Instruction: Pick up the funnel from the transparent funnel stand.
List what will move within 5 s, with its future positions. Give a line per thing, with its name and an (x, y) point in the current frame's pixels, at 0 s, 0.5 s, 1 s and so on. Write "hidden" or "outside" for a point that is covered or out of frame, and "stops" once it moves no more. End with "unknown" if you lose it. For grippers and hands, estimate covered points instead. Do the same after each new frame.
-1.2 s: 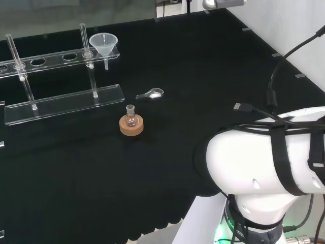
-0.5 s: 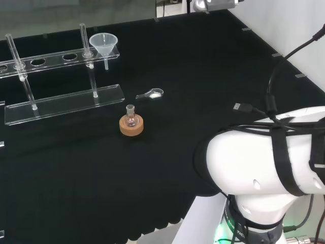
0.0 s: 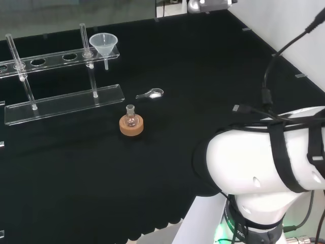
robot's hand: outside outside outside outside (112, 7) (105, 18) (98, 27) (96, 33) (100, 36) stops

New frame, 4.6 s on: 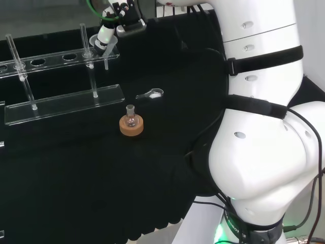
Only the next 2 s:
translucent plastic funnel: (104, 46) (104, 46) (104, 46) (102, 33) (100, 20)
robot's hand: (102, 39) (99, 39) (99, 41) (107, 44) (100, 23)

